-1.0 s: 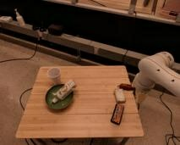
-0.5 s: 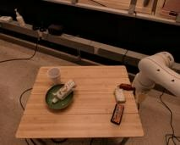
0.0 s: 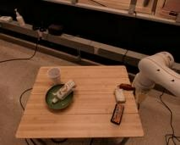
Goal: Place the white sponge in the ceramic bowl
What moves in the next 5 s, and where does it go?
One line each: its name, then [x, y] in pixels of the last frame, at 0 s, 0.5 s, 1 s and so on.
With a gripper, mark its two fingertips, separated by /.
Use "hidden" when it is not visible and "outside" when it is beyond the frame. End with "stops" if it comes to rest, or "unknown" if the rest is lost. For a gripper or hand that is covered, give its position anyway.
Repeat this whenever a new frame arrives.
robot's right gripper: [137, 102]/[132, 85] [137, 102]/[132, 85] [137, 102]/[132, 85] [135, 102]/[127, 85] [134, 103]/[124, 87] [141, 97]/[128, 84] [144, 94]/[129, 83] [137, 96]/[122, 87] [131, 98]/[117, 93] [126, 99]/[113, 94] [125, 99]/[114, 96]

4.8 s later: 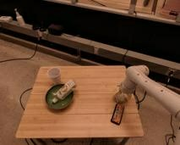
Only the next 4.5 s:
white sponge: [120, 96] [120, 95] [108, 90] [92, 84] [80, 86] [73, 92] [71, 96] [67, 95] [63, 97] [60, 101]
robot's right gripper: [126, 99]/[112, 96] [124, 98]/[113, 95] [114, 89]/[103, 89] [97, 85]/[86, 86] [83, 84]/[72, 87] [76, 90]/[66, 96] [74, 94]/[65, 101] [72, 93]/[62, 98] [70, 93]/[54, 101] [69, 93]/[52, 100]

